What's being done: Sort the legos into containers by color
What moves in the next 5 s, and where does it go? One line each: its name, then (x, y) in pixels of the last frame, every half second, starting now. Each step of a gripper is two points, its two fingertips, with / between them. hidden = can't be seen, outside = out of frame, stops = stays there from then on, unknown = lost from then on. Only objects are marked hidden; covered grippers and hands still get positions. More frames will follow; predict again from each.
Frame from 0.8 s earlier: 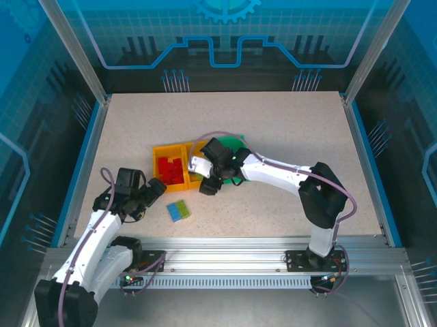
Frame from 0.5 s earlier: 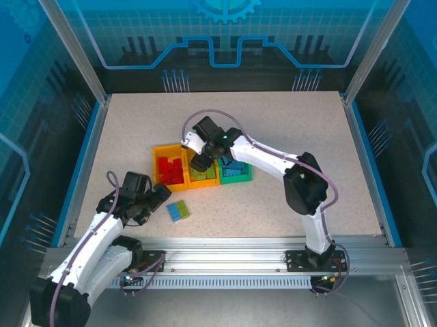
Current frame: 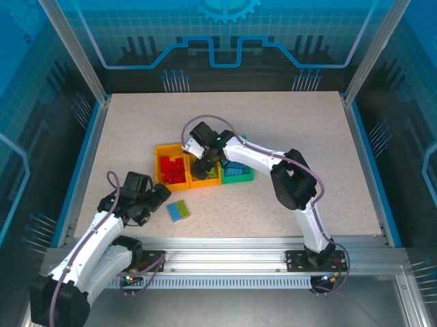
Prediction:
lime green lego brick: (182, 209) (182, 209) (182, 209) hidden hidden (183, 208) (190, 185) (197, 166) stops
robot's left gripper: (149, 213)/(166, 195) (147, 214)/(164, 195) (145, 220)/(161, 200) (142, 222)/(158, 202) (141, 225)/(156, 204) (143, 224)/(158, 204) (146, 223)/(160, 203) (155, 220)/(172, 202) (164, 218)/(183, 203) (168, 217)/(180, 208) (176, 208)/(182, 204)
robot's right gripper: (198, 173)/(208, 155) (195, 204)/(197, 181) (187, 222)/(185, 199) (185, 221)/(182, 198) (184, 219)/(181, 200) (186, 217)/(184, 202) (193, 185)/(195, 170) (200, 169)/(206, 153) (201, 167)/(212, 147) (230, 144)/(250, 131) (265, 148)/(288, 143)

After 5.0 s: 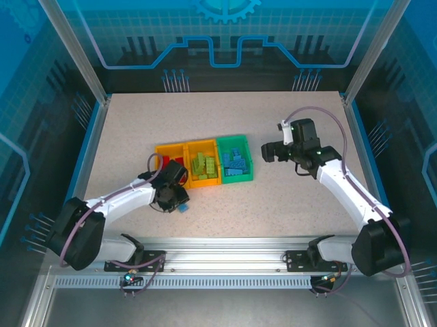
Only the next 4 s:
blue lego brick: (180, 204) (211, 173) (233, 151) (231, 151) stops
yellow bin with red legos: (172, 167) (172, 167) (170, 167) (167, 168) (167, 168) (167, 168) (164, 167) stops
yellow bin with green legos: (204, 163) (204, 163) (202, 163) (199, 163) stops
robot's left gripper: (177, 205)/(184, 201) (221, 149)/(228, 146) (228, 151)/(243, 147) (214, 140)/(238, 139) (154, 154)/(180, 155) (139, 151)/(165, 151) stops
robot's right gripper: (266, 149)/(290, 144) (273, 161)/(297, 160) (278, 162)/(302, 161) (289, 168)/(314, 166) (290, 159)/(314, 158) (287, 153)/(310, 152) stops

